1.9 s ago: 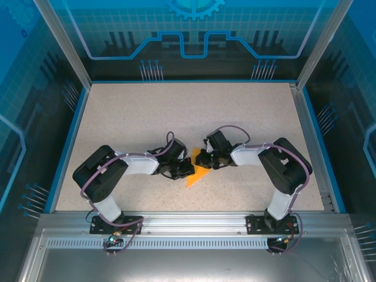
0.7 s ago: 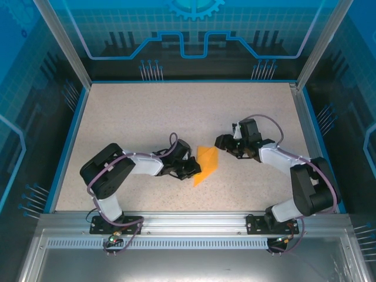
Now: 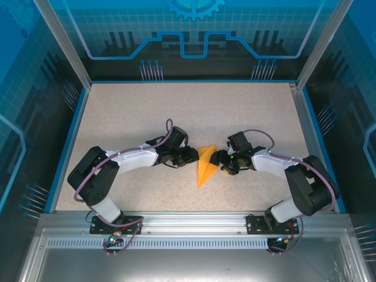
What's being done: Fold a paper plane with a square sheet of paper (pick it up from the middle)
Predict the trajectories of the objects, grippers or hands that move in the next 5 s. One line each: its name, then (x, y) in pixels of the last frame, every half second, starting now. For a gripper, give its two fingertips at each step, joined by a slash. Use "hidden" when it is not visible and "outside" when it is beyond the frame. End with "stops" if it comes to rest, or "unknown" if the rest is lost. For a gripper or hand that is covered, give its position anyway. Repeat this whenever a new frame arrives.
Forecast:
orange folded paper: (207, 163) (207, 163) (207, 163) (207, 163) (206, 163) (205, 162) (203, 159) (201, 155) (198, 156) (193, 160) (189, 163)
robot's left gripper: (192, 161)/(197, 159) (193, 164)/(199, 163) (196, 164)/(202, 162) (195, 167)/(200, 165) (195, 166)/(199, 165) (195, 166)/(199, 165) (188, 160)/(193, 158) (158, 159)/(165, 155) (146, 162)/(154, 157) (147, 164)/(157, 158) (160, 164)/(170, 158)
robot's right gripper: (211, 163)/(221, 169) (213, 163)/(220, 169) (210, 161)/(217, 166) (207, 158)/(215, 163) (205, 156)/(212, 160) (203, 160)/(207, 163) (206, 152)/(207, 152) (214, 144)/(215, 144) (186, 161)/(192, 158) (188, 143)/(192, 143) (182, 151)/(185, 151)

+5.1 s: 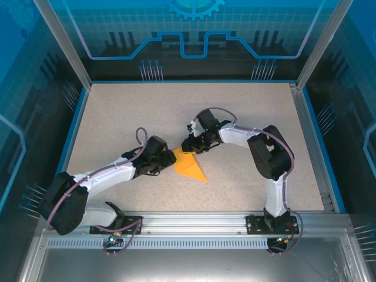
orange folded paper: (188, 164) (190, 164) (192, 164) (193, 164) (194, 163) (195, 163) (195, 163) (195, 163) (195, 163) (195, 162) (197, 158)
robot's left gripper: (162, 164)/(172, 159) (168, 162)/(178, 157) (176, 163)/(185, 157) (181, 164)/(188, 157) (184, 159)/(189, 154) (185, 158)/(187, 156) (186, 157)/(186, 157) (186, 157)/(186, 157) (186, 157)/(186, 157) (185, 158)/(187, 156) (185, 156)/(191, 149)
robot's right gripper: (182, 152)/(185, 152) (189, 155)/(192, 156) (194, 155)/(197, 157) (194, 155)/(197, 157) (193, 155)/(197, 157) (194, 154)/(199, 156) (204, 149)/(212, 150) (194, 182)/(201, 173) (195, 177)/(200, 170) (198, 173)/(199, 171) (201, 170)/(202, 169)

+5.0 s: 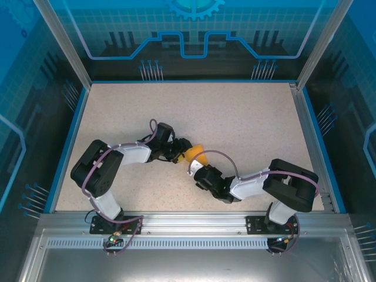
robot's left gripper: (185, 156)/(191, 149) (183, 158)/(191, 149) (186, 156)/(191, 150) (188, 154)/(188, 154) (188, 155)/(188, 155) (188, 155)/(188, 155) (187, 155)/(188, 154) (178, 154)/(187, 145) (174, 156)/(183, 146) (173, 157)/(184, 147) (177, 158)/(187, 149)

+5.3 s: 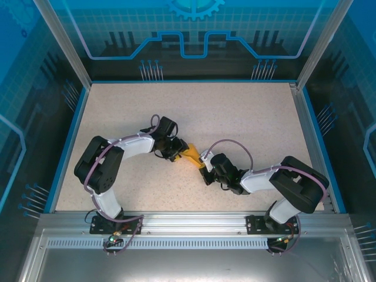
robot's left gripper: (180, 157)/(186, 151) (182, 155)/(183, 154) (182, 155)/(182, 154) (179, 155)/(184, 151) (169, 147)/(177, 140) (168, 151)/(176, 145) (172, 153)/(178, 148) (179, 153)/(183, 149) (189, 155)/(193, 152) (192, 157)/(196, 154) (191, 158)/(196, 154)

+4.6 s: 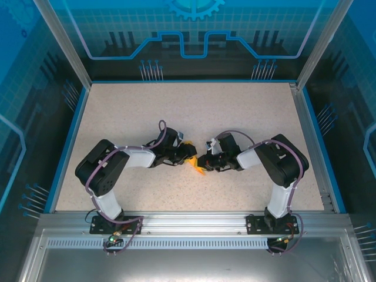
robot's left gripper: (192, 157)/(197, 154) (191, 158)/(196, 154) (185, 153)/(190, 148) (173, 141)/(178, 137) (180, 137)/(184, 134) (190, 155)/(195, 152) (192, 156)/(196, 154) stops
robot's right gripper: (196, 166)/(196, 166) (196, 166)/(196, 166) (196, 166)/(196, 166) (196, 166)/(196, 166) (196, 166)/(196, 166) (196, 166)/(196, 166) (196, 166)/(197, 166) (199, 167)/(200, 167) (199, 172)/(199, 173) (199, 174)/(201, 174) (201, 177)/(201, 177)

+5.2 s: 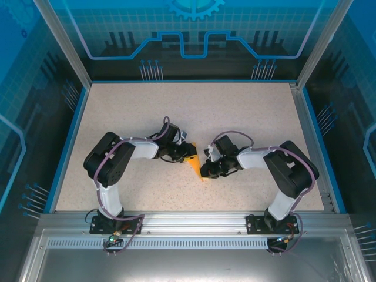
robot's right gripper: (201, 177)/(201, 177) (203, 179)/(203, 179) (203, 180)/(204, 180) (207, 178)/(207, 178) (194, 167)/(194, 167) (196, 172)/(196, 172) (201, 181)/(202, 181) (201, 175)/(202, 175) (194, 166)/(194, 166) (196, 170)/(196, 170) (197, 171)/(197, 171)

